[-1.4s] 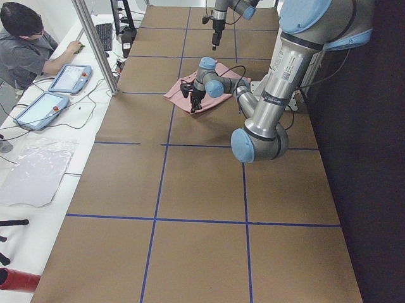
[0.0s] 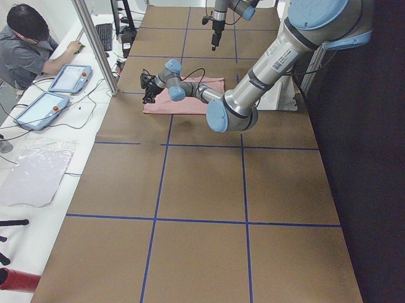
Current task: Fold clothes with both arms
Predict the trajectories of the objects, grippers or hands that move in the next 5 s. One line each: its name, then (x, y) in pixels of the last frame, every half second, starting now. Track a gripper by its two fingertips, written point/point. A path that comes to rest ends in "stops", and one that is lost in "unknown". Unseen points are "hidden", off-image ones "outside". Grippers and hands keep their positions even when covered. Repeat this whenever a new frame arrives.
robot's left gripper: (144, 102)/(144, 102) (149, 103)/(148, 91) (169, 105)/(166, 92) (205, 108)/(198, 97) (222, 111)/(214, 102) (226, 115)/(218, 107) (227, 115)/(219, 107) (228, 113)/(223, 108) (229, 108)/(229, 107) stops
robot's right gripper: (214, 52)/(217, 48) (213, 52)/(216, 48) (213, 52)/(216, 48) (212, 52)/(215, 47) (212, 52)/(215, 47) (211, 52)/(215, 47) (211, 51)/(214, 47) (211, 51)/(214, 47) (211, 51)/(214, 47) (212, 59)/(215, 54) (215, 74)/(220, 67)

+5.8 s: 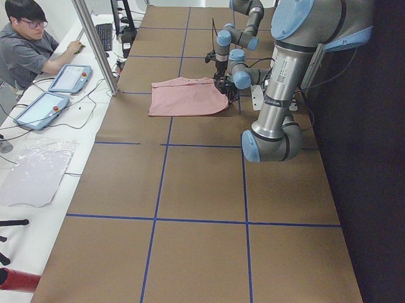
pink shirt: (189, 97) (189, 97) (189, 97) (189, 97) (190, 97) (193, 96) (198, 95) (200, 94) (197, 94) (195, 94) (192, 94)
robot's left gripper: (230, 105)/(229, 104) (230, 105)/(229, 104) (230, 104)/(229, 104) (229, 104)/(229, 104) (229, 104)/(229, 104) (230, 103)/(229, 103) (235, 101)/(235, 101) (238, 99)/(238, 99) (234, 96)/(234, 96) (223, 93)/(222, 93) (219, 93)/(218, 93)
robot's right gripper: (218, 86)/(223, 78) (219, 87)/(225, 79) (221, 87)/(225, 80) (222, 86)/(224, 83) (223, 84)/(223, 83) (224, 82)/(224, 81) (233, 80)/(234, 80) (234, 78)/(234, 78) (224, 76)/(224, 76) (216, 73)/(217, 73) (213, 73)/(213, 73)

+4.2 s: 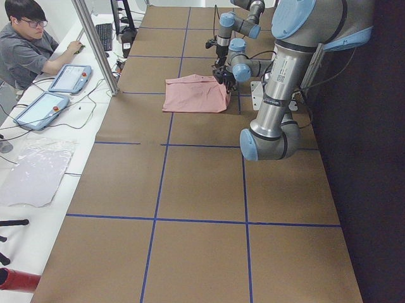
pink shirt: (196, 94) (193, 94) (190, 94) (185, 93) (181, 92) stops
robot's left gripper: (228, 94)/(228, 94) (220, 93)/(220, 93) (216, 93)/(216, 92) (188, 97)/(187, 97) (167, 102)/(165, 99) (165, 106)/(159, 94) (153, 109)/(149, 96) (139, 124)/(142, 110) (131, 153)/(141, 138) (141, 186)/(152, 168) (155, 216)/(163, 196)
robot's right gripper: (220, 75)/(220, 75) (215, 73)/(215, 73) (209, 73)/(209, 72) (185, 76)/(185, 75) (164, 75)/(166, 74) (156, 72)/(164, 69) (159, 57)/(165, 51) (175, 30)/(176, 22) (190, 10)/(189, 4) (195, 8)/(194, 3) (197, 9)/(196, 4)

